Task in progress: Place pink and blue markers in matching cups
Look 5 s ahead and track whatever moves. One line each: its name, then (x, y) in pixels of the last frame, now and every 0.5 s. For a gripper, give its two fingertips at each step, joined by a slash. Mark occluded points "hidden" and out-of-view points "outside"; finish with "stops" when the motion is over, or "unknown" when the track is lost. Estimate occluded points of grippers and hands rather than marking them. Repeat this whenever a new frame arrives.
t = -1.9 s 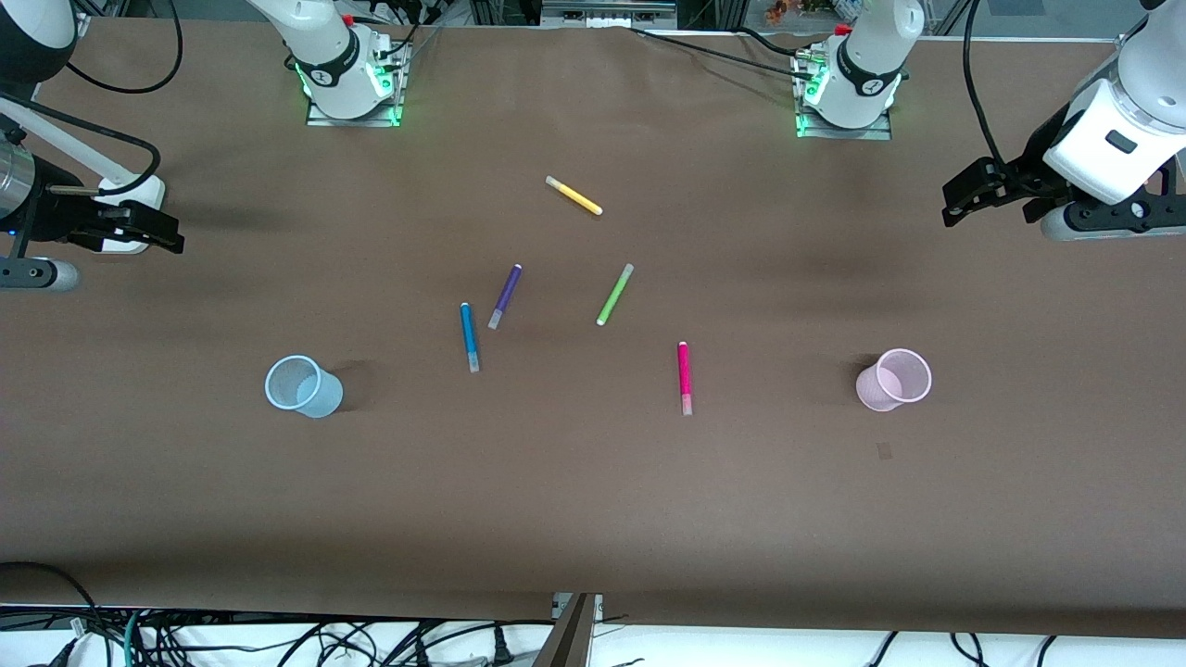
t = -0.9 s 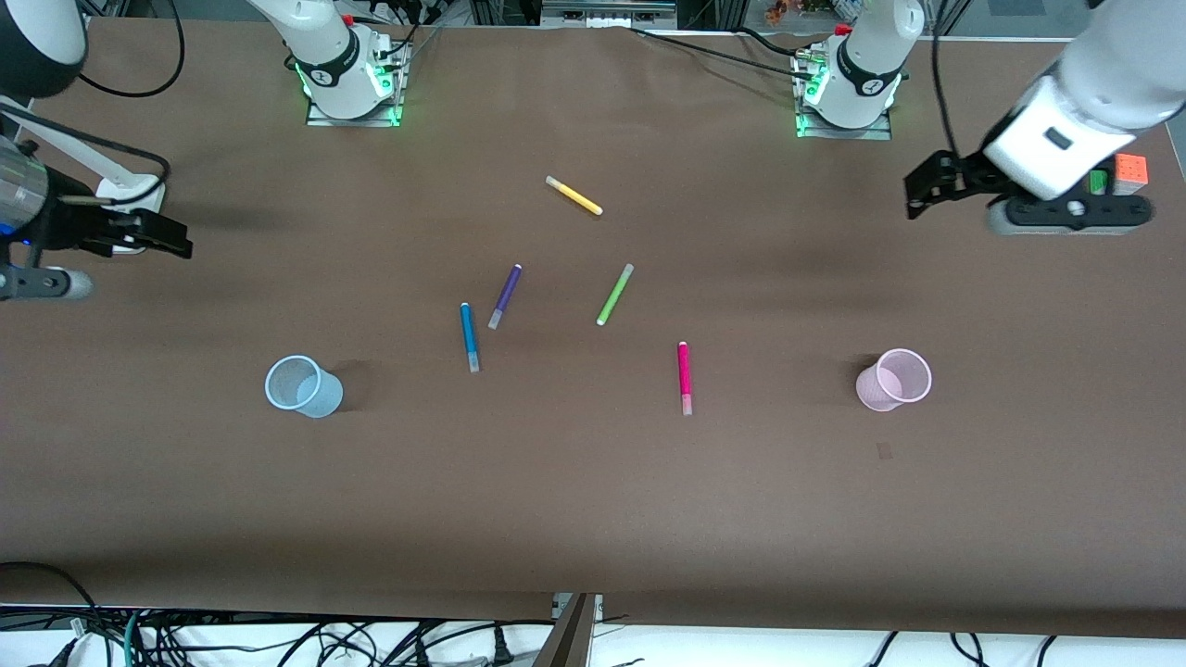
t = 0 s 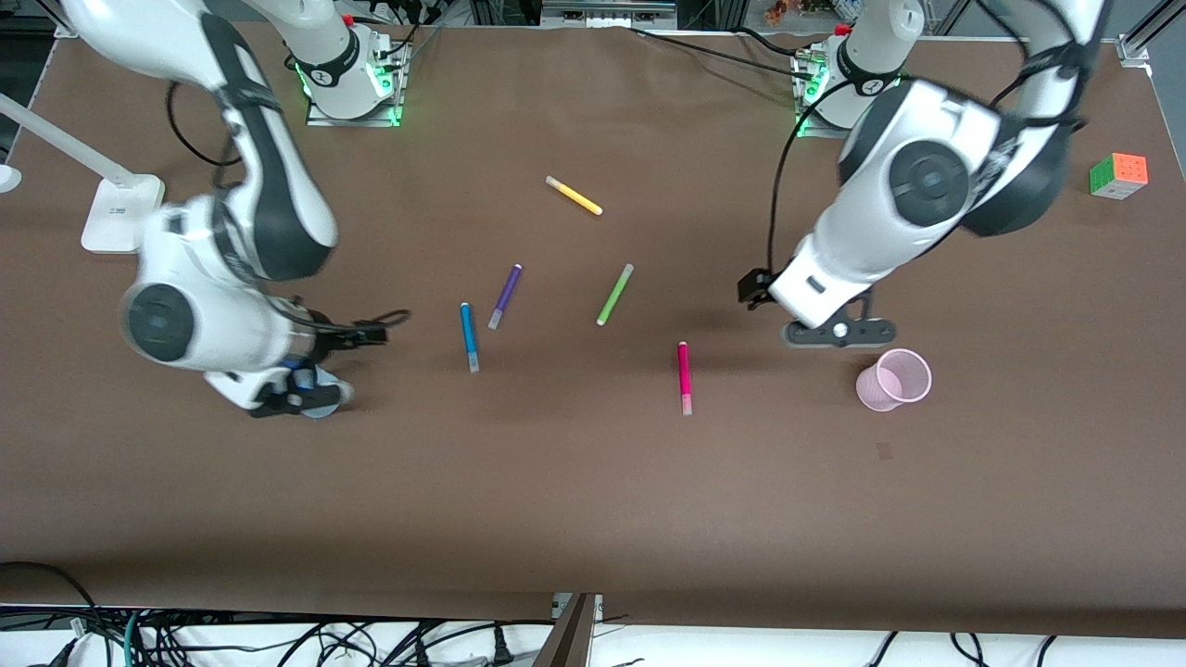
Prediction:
pink marker: (684, 378) (684, 378) (684, 378) (684, 378) (684, 378) (686, 379) (704, 384) (759, 385) (833, 395) (907, 399) (931, 389)
robot's left gripper: (751, 303)/(812, 303) (705, 341)/(758, 338) (675, 359)/(724, 355) (666, 368)/(713, 366) (665, 374)/(710, 373) (674, 378)/(689, 378) (686, 387)/(699, 387) (733, 379)/(747, 378) (819, 385)/(835, 387) (915, 391)/(929, 400) (931, 381)/(940, 394)
robot's right gripper: (325, 350)/(380, 340) (395, 376)/(446, 363) (435, 384)/(481, 369) (440, 383)/(485, 366) (441, 374)/(485, 358) (443, 370)/(481, 356) (451, 365)/(488, 351) (456, 364)/(478, 356) (463, 367)/(471, 364) (418, 397)/(427, 393) (355, 393)/(363, 385)

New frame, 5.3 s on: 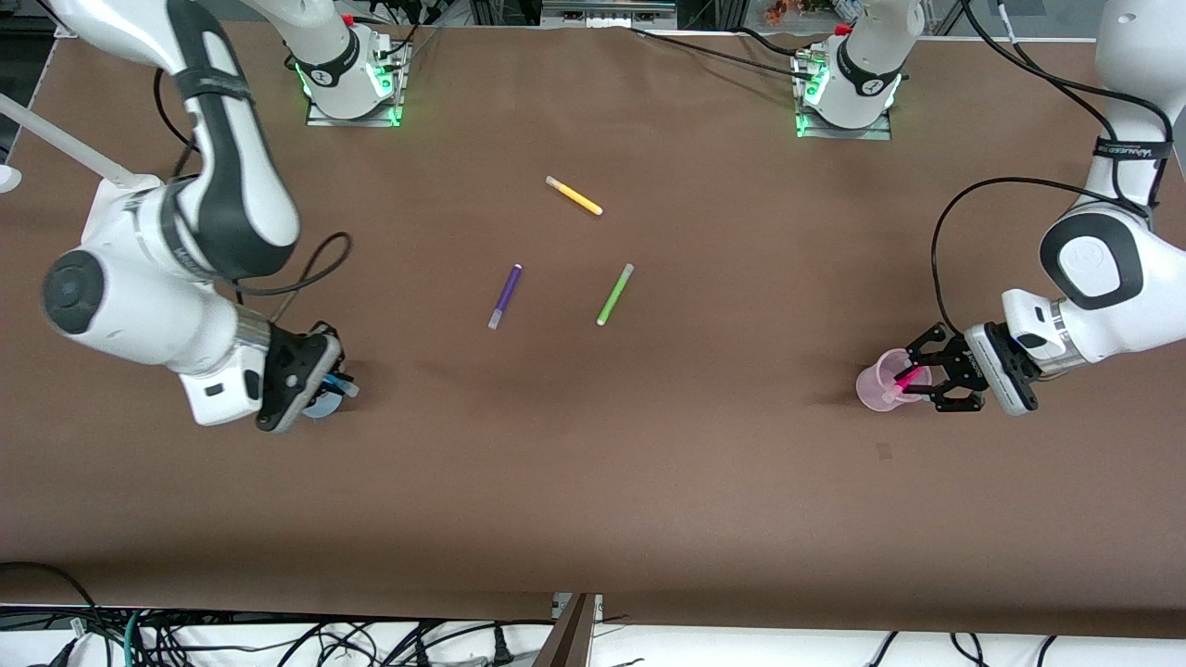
blue marker: (335, 385) (320, 379) (304, 372) (292, 366) (291, 363) hidden hidden (302, 391) stops
pink marker: (910, 374) (902, 379) (895, 384) stops
robot's left gripper: (896, 379)/(903, 392) (900, 383)/(906, 396) (895, 383)/(902, 398) (901, 371)/(923, 417) (937, 367)/(970, 418) (943, 307)/(1000, 349) (934, 266)/(1008, 282) (930, 247)/(1003, 262) (920, 246)/(992, 260) (890, 239)/(961, 254) (898, 237)/(972, 250)
robot's right gripper: (338, 390)/(344, 380) (316, 380)/(320, 370) (320, 376)/(321, 366) (311, 365)/(312, 355) (307, 362)/(307, 351) (292, 388)/(296, 342) (263, 409)/(290, 360) (216, 380)/(270, 360) (156, 303)/(226, 297) (81, 241)/(156, 239) (83, 218)/(157, 218)

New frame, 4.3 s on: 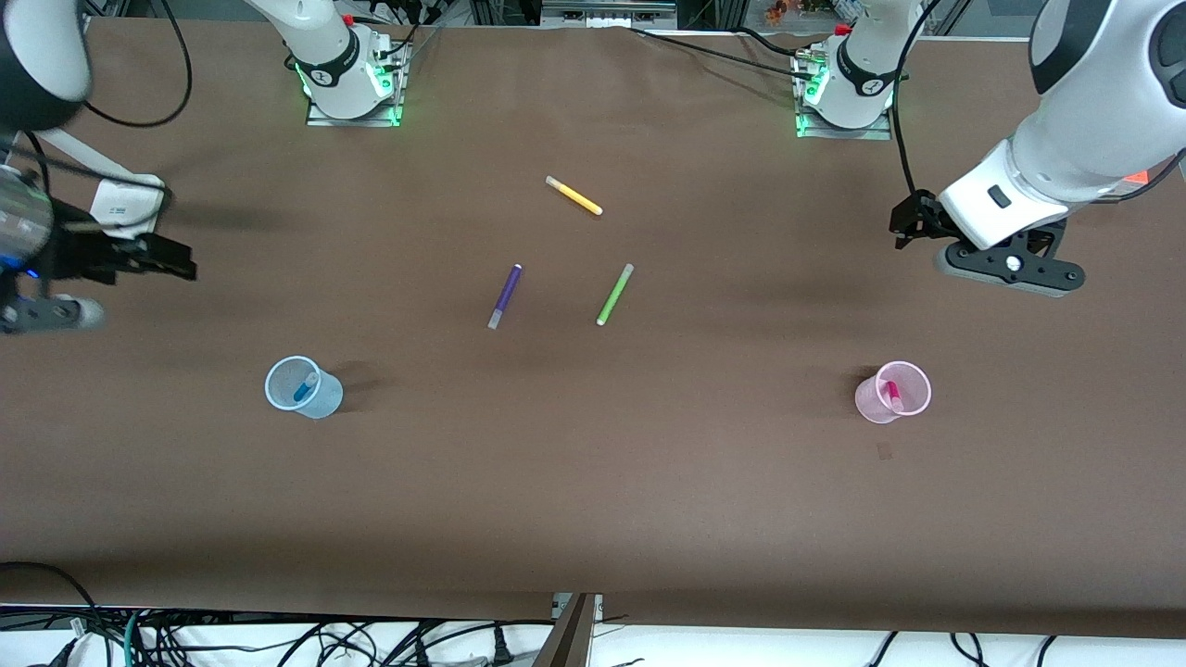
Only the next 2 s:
robot's left gripper: (902, 242)/(974, 256) (892, 239)/(964, 253) (908, 238)/(982, 251) (931, 228)/(1007, 242) (936, 222)/(1012, 237)
robot's right gripper: (118, 279)/(192, 274) (73, 219)/(148, 219) (87, 222)/(160, 222) stops

